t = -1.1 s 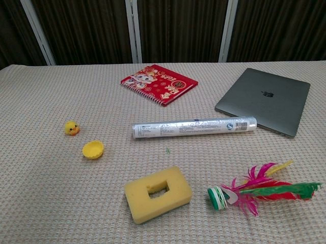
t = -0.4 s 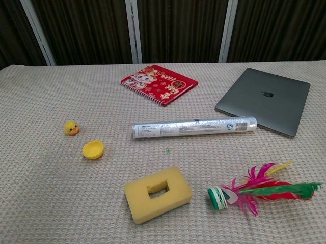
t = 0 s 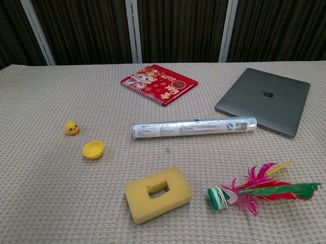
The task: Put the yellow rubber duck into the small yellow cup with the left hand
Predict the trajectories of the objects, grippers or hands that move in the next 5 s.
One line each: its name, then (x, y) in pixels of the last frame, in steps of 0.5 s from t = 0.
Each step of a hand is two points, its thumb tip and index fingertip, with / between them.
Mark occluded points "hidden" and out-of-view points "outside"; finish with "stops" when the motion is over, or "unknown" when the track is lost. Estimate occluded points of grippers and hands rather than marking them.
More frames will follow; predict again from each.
left robot hand: outside outside (0, 124)/(9, 103) (20, 132)/(37, 112) (34, 135)/(45, 123) (40, 134)/(50, 122) (54, 136)/(64, 124) (63, 135)/(73, 124) (71, 135)/(80, 124) (71, 134)/(79, 124) (75, 136)/(84, 126)

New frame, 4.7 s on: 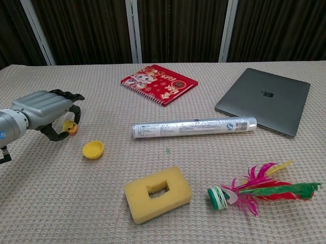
yellow rubber duck: (70, 128) (81, 132) (93, 137) (96, 132) (102, 137) (97, 142) (90, 146) (94, 150) (96, 150) (92, 156) (92, 156)
small yellow cup: (93, 150) (93, 151) (93, 154) (93, 157) stops
left robot hand: (68, 133)/(76, 124) (80, 138)/(88, 127) (90, 144)/(100, 133) (93, 139)/(103, 128) (99, 144)/(110, 132) (94, 149)/(104, 137) (88, 154)/(99, 142) (92, 158)/(102, 145) (93, 158)/(104, 145) (90, 169)/(105, 146) (67, 138)/(94, 97)

